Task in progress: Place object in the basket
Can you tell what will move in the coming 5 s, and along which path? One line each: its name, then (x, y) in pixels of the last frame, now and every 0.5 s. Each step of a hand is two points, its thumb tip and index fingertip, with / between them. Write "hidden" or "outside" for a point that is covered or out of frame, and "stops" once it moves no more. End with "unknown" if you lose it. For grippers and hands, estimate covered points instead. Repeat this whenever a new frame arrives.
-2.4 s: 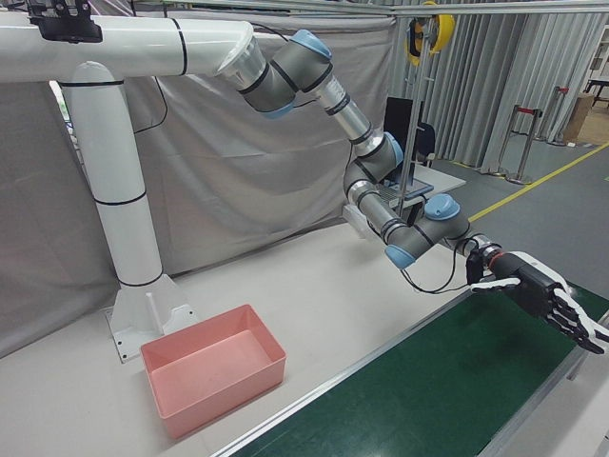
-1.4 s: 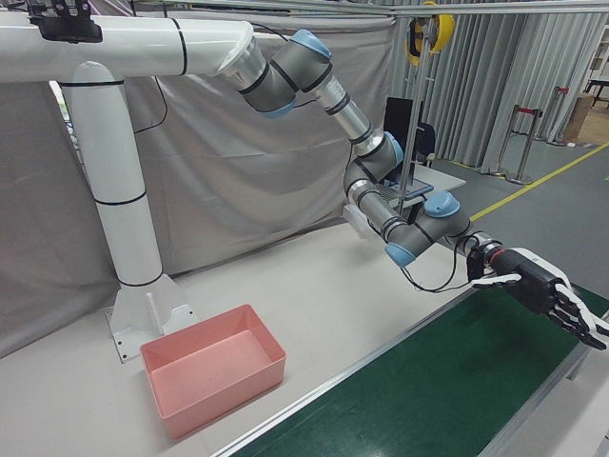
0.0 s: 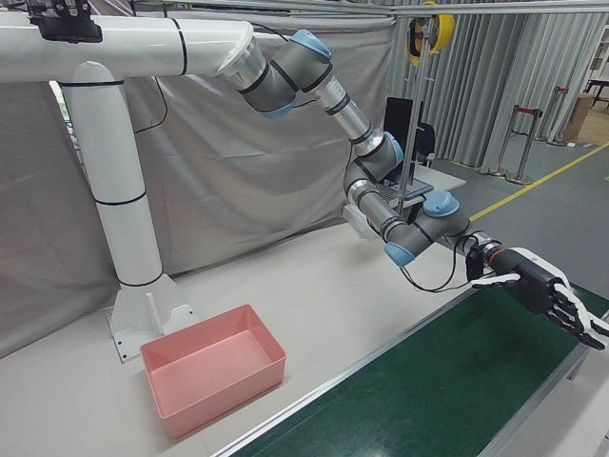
yellow-capped tea bottle: hidden hidden hidden hidden hidden hidden hidden (226, 455) (256, 455) (284, 454) (309, 437)
robot hand: (472, 283)/(607, 334) (471, 283)/(607, 334) (470, 285)/(607, 337) (469, 291)/(607, 344) (468, 296)/(606, 352) (462, 301)/(603, 361) (440, 317)/(581, 392) (413, 336)/(553, 430) (398, 345)/(535, 449) (394, 346)/(534, 455) (392, 345)/(532, 455)

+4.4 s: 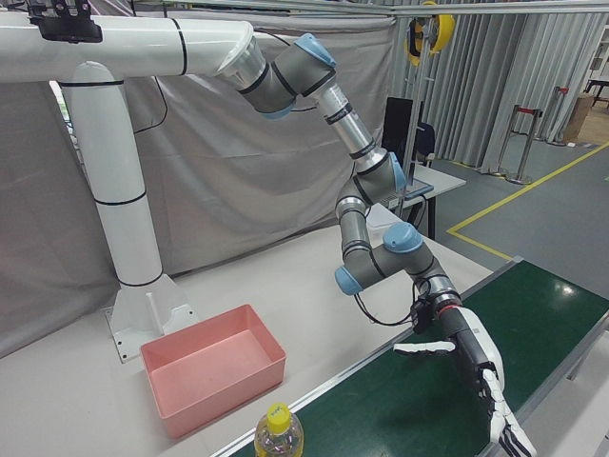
yellow-capped tea bottle: (280, 455) (305, 440) (328, 424) (349, 410) (368, 401) (380, 392) (390, 377) (400, 362) (361, 352) (320, 343) (284, 337)
robot hand: (395, 347)/(535, 455) (392, 345)/(532, 455) (382, 349)/(514, 455) (363, 359)/(478, 455) (353, 364)/(460, 455) (358, 363)/(450, 442) (366, 361)/(427, 410) (373, 360)/(404, 378) (340, 348)/(360, 371) (305, 336)/(314, 367) (274, 326)/(276, 361)

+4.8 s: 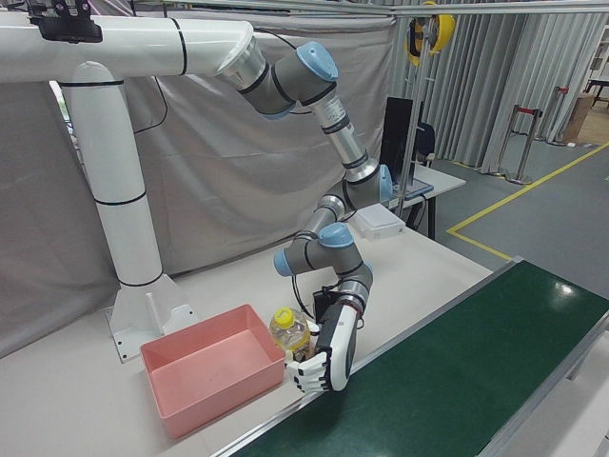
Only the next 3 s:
yellow-capped tea bottle: (295, 338) (268, 336) (242, 334) (215, 332) (219, 338) (225, 344) (230, 350)
robot hand: (284, 328)/(287, 364) (260, 323)/(259, 357) (236, 318)/(230, 351) (212, 313)/(202, 345) (212, 304)/(200, 350) (212, 295)/(200, 356) (212, 286)/(199, 362)

